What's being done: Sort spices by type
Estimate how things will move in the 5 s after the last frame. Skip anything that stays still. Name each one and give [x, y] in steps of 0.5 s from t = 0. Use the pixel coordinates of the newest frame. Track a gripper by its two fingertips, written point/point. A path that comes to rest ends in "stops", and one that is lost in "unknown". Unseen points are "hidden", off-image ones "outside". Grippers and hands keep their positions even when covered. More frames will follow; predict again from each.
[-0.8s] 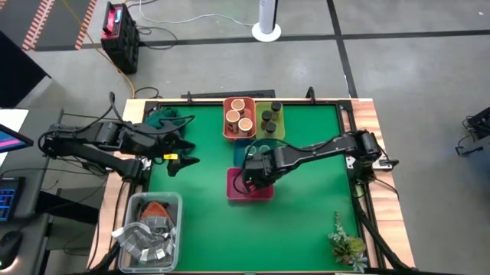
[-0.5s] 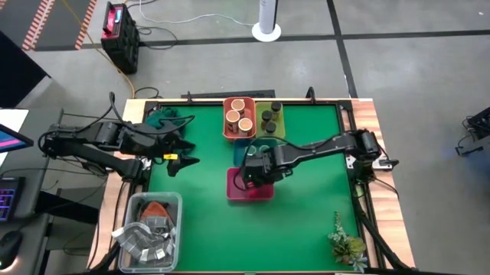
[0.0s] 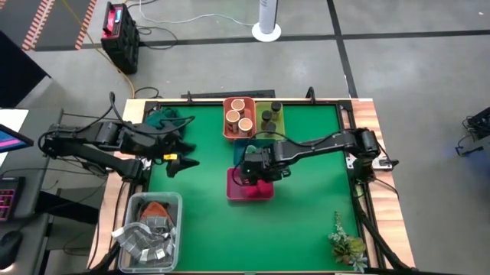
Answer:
robot's left gripper: [195, 150]/[199, 162] [198, 143]/[199, 159] [190, 133]/[193, 144] [187, 134]/[191, 143] [189, 142]/[191, 146] [189, 153]/[192, 156] [186, 148]/[191, 156] stops
robot's right gripper: [252, 183]/[266, 180] [258, 161]/[270, 155] [271, 149]/[278, 146] [286, 137]/[291, 137] [296, 150]/[298, 149] [301, 162]/[301, 161] [300, 172]/[301, 165] stops

